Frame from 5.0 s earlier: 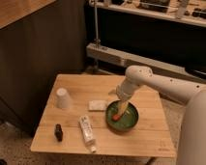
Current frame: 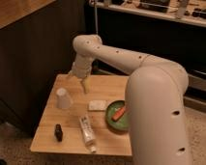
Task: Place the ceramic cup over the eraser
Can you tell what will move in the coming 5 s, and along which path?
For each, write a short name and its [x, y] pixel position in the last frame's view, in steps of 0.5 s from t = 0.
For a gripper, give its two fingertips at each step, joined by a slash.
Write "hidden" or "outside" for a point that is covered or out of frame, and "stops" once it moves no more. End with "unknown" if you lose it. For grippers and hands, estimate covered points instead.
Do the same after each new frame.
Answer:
robot's right gripper: [84, 92]/[67, 79] [78, 93]/[61, 81] [74, 94]/[56, 83] [70, 96]/[52, 86] [66, 98]/[51, 90] [62, 99]/[53, 94] [56, 102]/[54, 101] [55, 104]/[52, 103] [58, 101]/[40, 94] [61, 84]/[37, 74] [68, 89]/[47, 81]

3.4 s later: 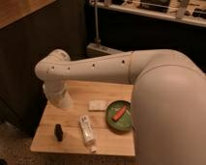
robot's right gripper: [55, 104]/[53, 102] [58, 104]/[44, 98] [60, 86]/[36, 76] [67, 87]/[45, 78] [72, 93]/[52, 85] [68, 91]/[48, 83] [70, 95]/[51, 89] [68, 98]/[48, 92] [65, 98]/[50, 93] [69, 97]/[49, 92] [69, 97]/[49, 92]

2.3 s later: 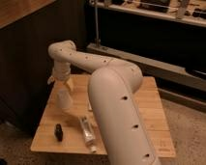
white ceramic cup: [64, 99] [64, 99] [63, 99] [62, 98] [62, 98] [61, 98] [61, 98] [60, 98] [60, 98] [59, 99] [59, 102]
robot's right gripper: [69, 91]/[49, 83] [69, 93]/[49, 86] [69, 97]/[50, 91] [67, 97]/[51, 92] [67, 98]/[47, 93] [68, 98]/[49, 93] [67, 96]/[48, 92] [63, 97]/[50, 94] [59, 95]/[52, 93] [57, 94]/[55, 93] [58, 93]/[55, 93]

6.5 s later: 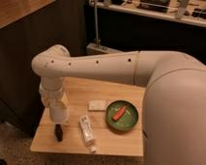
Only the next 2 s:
white ceramic cup: [59, 112] [58, 115] [57, 116] [54, 117] [46, 120]
robot's right gripper: [52, 106]/[49, 105] [51, 109]/[47, 108] [49, 110]/[46, 110] [52, 111]/[39, 110] [53, 115]/[24, 114]

